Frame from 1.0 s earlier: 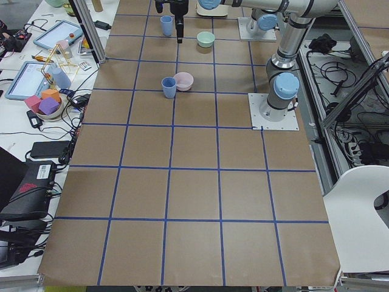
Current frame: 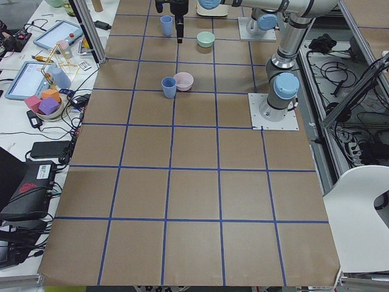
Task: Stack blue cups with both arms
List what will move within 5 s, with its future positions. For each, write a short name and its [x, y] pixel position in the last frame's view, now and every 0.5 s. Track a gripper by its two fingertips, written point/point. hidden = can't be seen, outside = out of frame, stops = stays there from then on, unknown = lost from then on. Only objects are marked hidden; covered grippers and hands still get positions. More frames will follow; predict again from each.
blue cup: [169, 88] [169, 88] [169, 88] [166, 87] [162, 86] [158, 85] [150, 66] [150, 61] [151, 57] [151, 54] [151, 53]
right gripper: [180, 43]/[180, 39] [174, 60]/[174, 56] [168, 77]/[168, 72] [164, 81]/[164, 77] [161, 81]/[161, 78] [157, 81]/[157, 78] [150, 62]/[150, 60] [151, 54]/[151, 51] [153, 47]/[153, 44] [155, 40]/[155, 37] [178, 30]/[177, 26]

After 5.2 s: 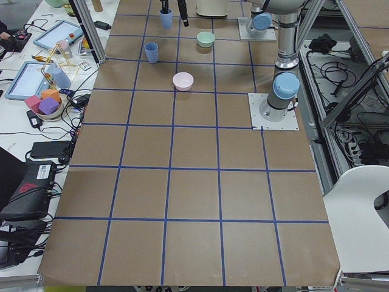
blue cup: [166, 19] [160, 16] [154, 25] [152, 31] [151, 35] [150, 38] [150, 41] [151, 44] stops
left gripper: [165, 15]/[165, 13] [159, 11]/[159, 9] [153, 20]/[153, 18] [151, 26]/[151, 24] [150, 30]/[150, 28] [150, 33]/[150, 31] outside outside outside outside outside
right gripper: [187, 26]/[185, 23] [195, 39]/[195, 35] [186, 44]/[187, 40] [185, 43]/[185, 40] [187, 42]/[187, 39] [188, 41]/[188, 38] [188, 42]/[188, 39] stops

